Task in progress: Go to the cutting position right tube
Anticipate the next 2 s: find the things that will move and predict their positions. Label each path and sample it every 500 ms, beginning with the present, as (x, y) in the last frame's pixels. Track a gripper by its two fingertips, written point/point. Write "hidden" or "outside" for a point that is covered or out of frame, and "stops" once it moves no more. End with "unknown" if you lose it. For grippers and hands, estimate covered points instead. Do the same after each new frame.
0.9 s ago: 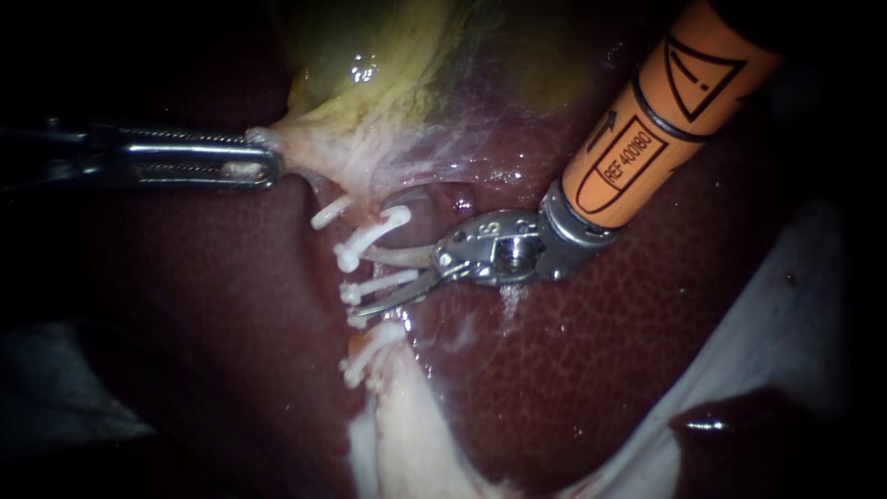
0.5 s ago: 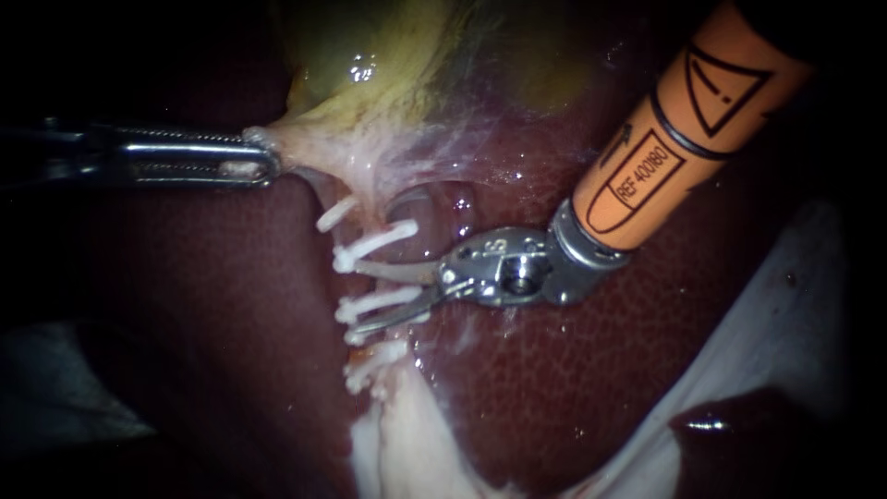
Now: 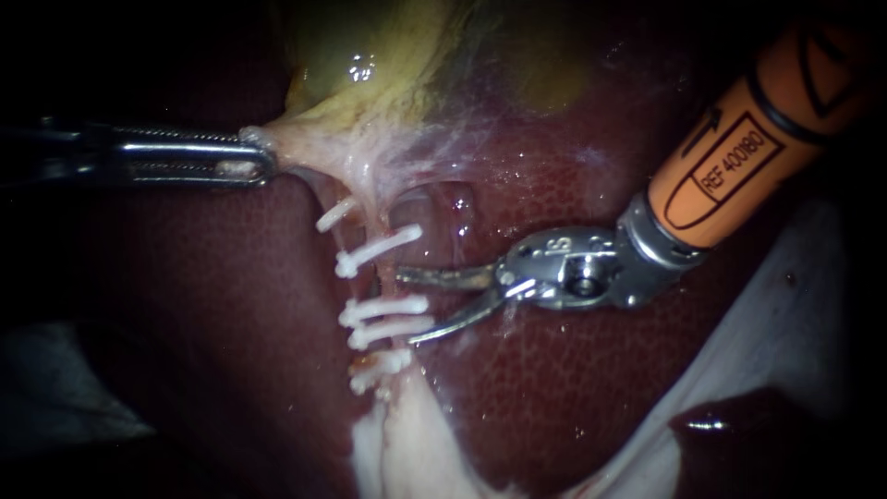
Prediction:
right gripper: (394, 274)/(409, 341) (396, 251)/(395, 309) (368, 268)/(371, 322) (326, 272)/(331, 327) (298, 270)/(304, 327)

